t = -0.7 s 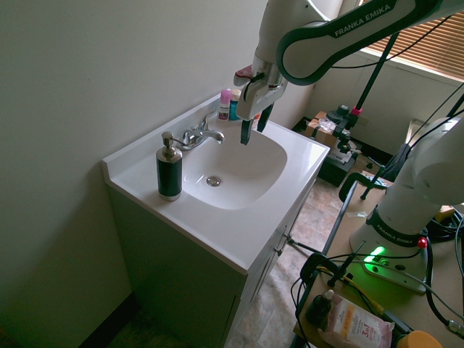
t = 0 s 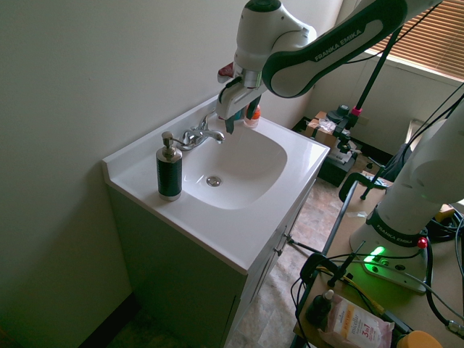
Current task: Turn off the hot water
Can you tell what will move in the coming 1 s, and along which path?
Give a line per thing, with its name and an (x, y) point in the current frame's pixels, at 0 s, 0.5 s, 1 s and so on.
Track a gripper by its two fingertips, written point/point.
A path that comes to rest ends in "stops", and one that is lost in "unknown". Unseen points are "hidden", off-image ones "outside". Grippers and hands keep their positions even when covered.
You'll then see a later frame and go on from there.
robot gripper: (231, 133)/(249, 119) (213, 132)/(233, 117) (199, 136)/(219, 120)

